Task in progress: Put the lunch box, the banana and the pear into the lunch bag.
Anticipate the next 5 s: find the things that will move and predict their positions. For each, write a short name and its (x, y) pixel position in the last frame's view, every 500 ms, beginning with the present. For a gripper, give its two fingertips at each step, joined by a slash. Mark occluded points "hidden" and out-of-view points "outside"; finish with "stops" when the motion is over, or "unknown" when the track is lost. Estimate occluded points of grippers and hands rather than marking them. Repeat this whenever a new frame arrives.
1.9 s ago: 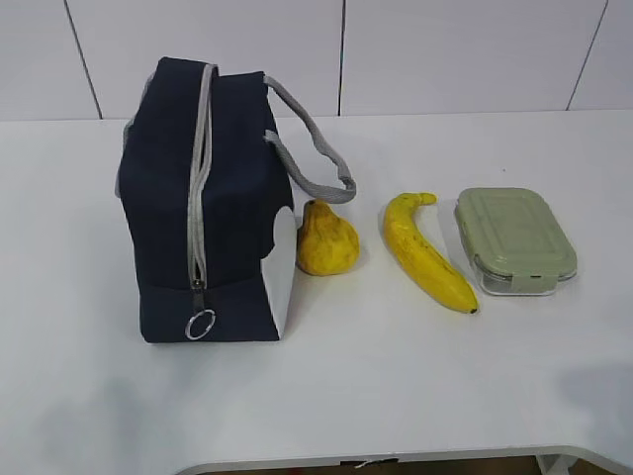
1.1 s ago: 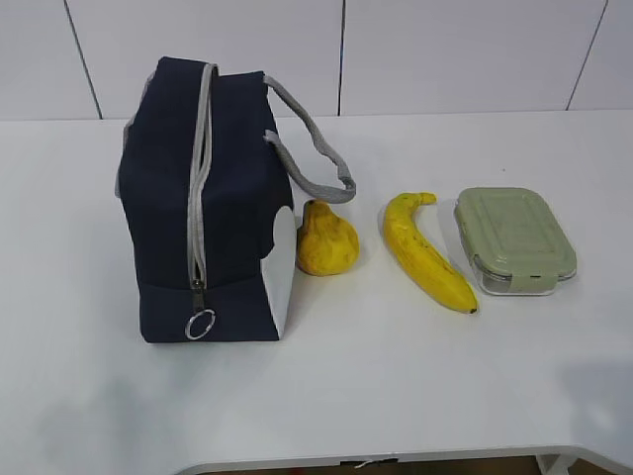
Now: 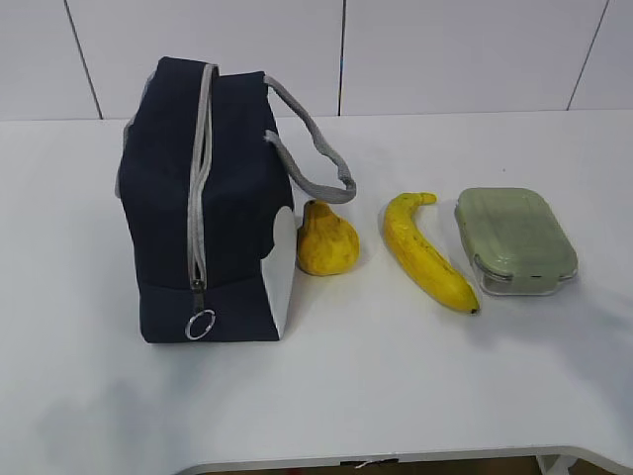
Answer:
robot's right gripper: outside (535, 260)/(582, 264) (532, 196)/(566, 215) (590, 200)/(623, 221) (584, 200)/(615, 222) (575, 192)/(606, 217) (564, 206)/(593, 230) (549, 206)/(573, 227) (543, 213)/(566, 233) (538, 213)/(560, 233) (534, 214)/(556, 235)

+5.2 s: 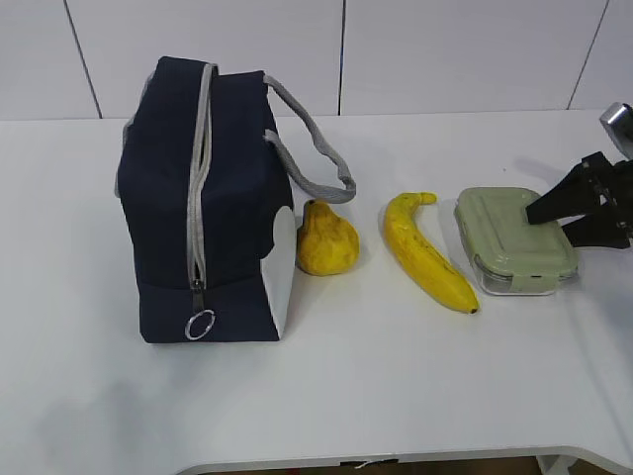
green-lidded lunch box: (516, 240) (514, 241) (513, 241) (511, 241) (510, 241) (509, 240) (508, 240) (505, 238) (501, 232) (497, 209) (492, 187)
robot's right gripper: (532, 219)/(554, 240) (528, 224)/(550, 244) (530, 226)/(550, 244) (530, 226)/(547, 242) (530, 225)/(545, 240) (530, 225)/(545, 240) (530, 224)/(545, 241) (530, 222)/(546, 240) (511, 220)/(528, 237) (516, 207)/(535, 224) (513, 164)/(532, 183)

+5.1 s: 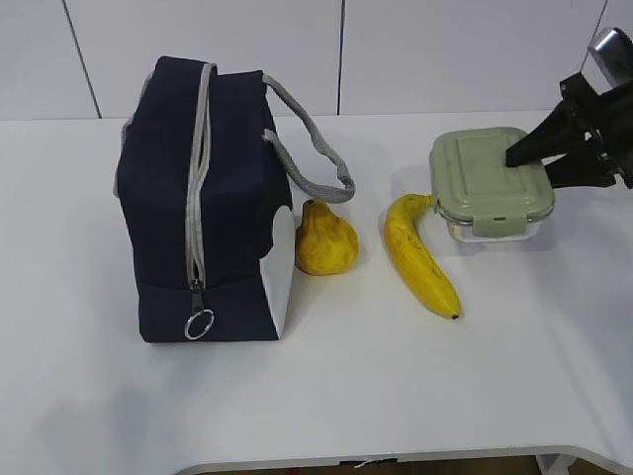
navy lunch bag: (208, 203) (208, 203) (208, 203) (208, 203) (209, 204) (208, 197) (197, 173) (176, 202) (167, 217) stops
green-lidded lunch box: (492, 183) (461, 139) (409, 103) (353, 74) (295, 75) (286, 77) (281, 95) (259, 155) (228, 199) (204, 215) (204, 221)
robot's left gripper: outside outside outside (79, 146)/(109, 132) (134, 184)/(158, 173) (156, 167)/(157, 167) (184, 102)/(184, 102) (178, 138)/(178, 138) (187, 153)/(187, 153) (189, 169)/(190, 169) (189, 192)/(189, 192)
robot's right gripper: (511, 159)/(529, 178) (494, 90)/(510, 116) (436, 38)/(449, 72) (381, 45)/(397, 79) (321, 44)/(339, 80) (319, 43)/(337, 78) (318, 85)/(337, 115) (303, 131)/(322, 156) (243, 179)/(264, 199) (212, 197)/(234, 214) (222, 205)/(245, 220)

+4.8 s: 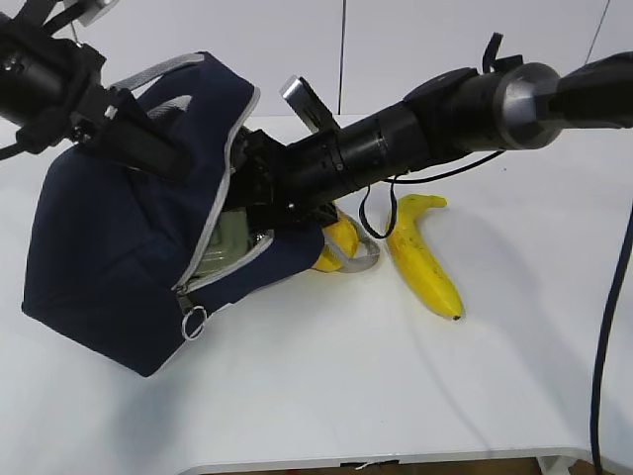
navy lunch bag: (164, 218) (172, 226) stops
green-lidded lunch box: (201, 218) (207, 226) (191, 236) (185, 240) stops
yellow banana: (417, 255) (419, 255) (421, 256) (421, 256) (421, 256) (421, 256) (421, 256) (423, 257) (425, 260) (420, 253) (392, 222)
robot's left gripper: (186, 173)/(186, 173) (194, 199)/(194, 199) (194, 199)/(194, 199) (193, 201)/(194, 201) (196, 199)/(196, 199) (195, 198)/(195, 198) (195, 199)/(195, 199) (195, 201)/(195, 201) (195, 201)/(195, 201) (198, 199)/(198, 199) (199, 197)/(199, 197)
robot's right gripper: (216, 202)/(239, 218) (225, 209)/(249, 222) (220, 209)/(247, 225) (236, 191)/(260, 210) (311, 176)/(340, 179) (404, 171)/(441, 165) (394, 190)/(439, 184) (393, 236)/(435, 228) (392, 250)/(433, 242) (402, 248)/(424, 244) (395, 218)/(417, 214)

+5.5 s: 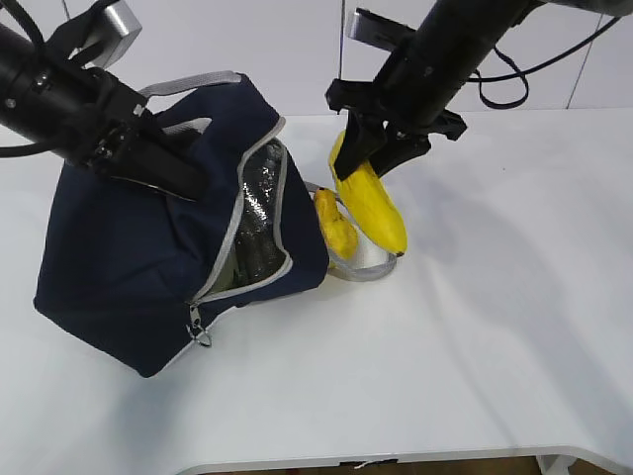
navy lunch bag: (176, 225) (178, 217) (179, 214) (179, 214) (179, 214) (178, 217) (174, 213) (153, 222) (144, 228) stops
green-lidded lunch box: (186, 240) (187, 240) (188, 239) (188, 239) (188, 239) (188, 241) (185, 238) (174, 246) (168, 247) stops
yellow banana: (366, 193) (309, 202) (274, 198) (258, 184) (251, 199) (259, 221) (252, 215) (223, 200) (212, 194) stops
robot's left gripper: (200, 192)/(201, 192) (212, 167)/(213, 167) (219, 158)/(219, 158) (219, 157)/(219, 157) (219, 157)/(219, 157) (219, 162)/(219, 162) (192, 153)/(192, 153) (131, 203)/(132, 203) (112, 220)/(113, 220) (110, 221)/(110, 221) (106, 224)/(106, 224)
robot's right gripper: (343, 171)/(366, 175) (268, 174)/(292, 178) (244, 160)/(266, 163) (224, 135)/(246, 141) (214, 135)/(243, 144) (215, 148)/(249, 156) (294, 111)/(331, 106) (314, 107)/(353, 102) (308, 162)/(345, 150) (311, 193)/(347, 181) (297, 223)/(331, 207)

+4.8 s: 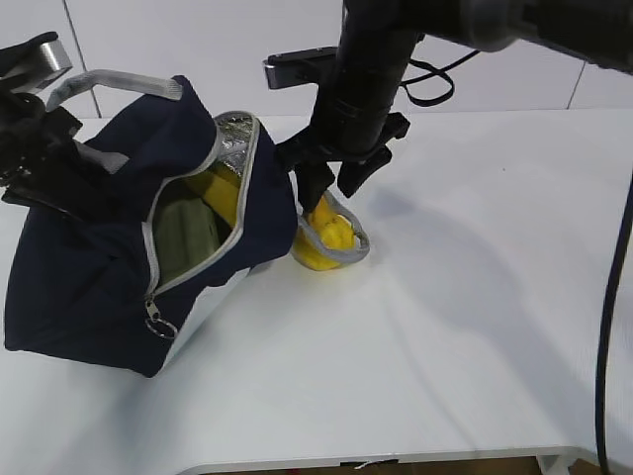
navy lunch bag: (144, 229) (139, 231) (139, 231) (139, 231) (139, 231) (139, 231) (139, 231) (139, 231) (141, 230) (149, 227) (158, 224)
green-lidded lunch box: (167, 247) (163, 244) (163, 244) (163, 244) (163, 244) (163, 244) (163, 244) (163, 244) (166, 245) (172, 247) (180, 247)
yellow banana: (211, 193) (207, 190) (207, 190) (207, 190) (207, 190) (207, 190) (207, 190) (207, 190) (211, 193) (220, 200) (228, 207)
yellow pear: (323, 234) (322, 233) (323, 231) (324, 230) (324, 230) (324, 231) (325, 230) (328, 218) (324, 180) (293, 163) (237, 195)
robot's left gripper: (108, 223)/(109, 222) (101, 228)/(101, 228) (100, 228)/(101, 228) (100, 228)/(100, 228) (100, 228)/(100, 228) (100, 228)/(100, 228) (100, 228)/(100, 228) (100, 228)/(100, 228) (100, 228)/(100, 228) (123, 211)/(123, 211) (133, 201)/(133, 201)
robot's right gripper: (308, 204)/(343, 191) (304, 225)/(337, 207) (297, 212)/(330, 195) (295, 208)/(327, 191) (299, 212)/(329, 195) (309, 214)/(333, 200) (314, 215)/(332, 204) (312, 200)/(331, 189) (314, 152)/(333, 141) (280, 120)/(303, 114) (233, 158)/(256, 156)

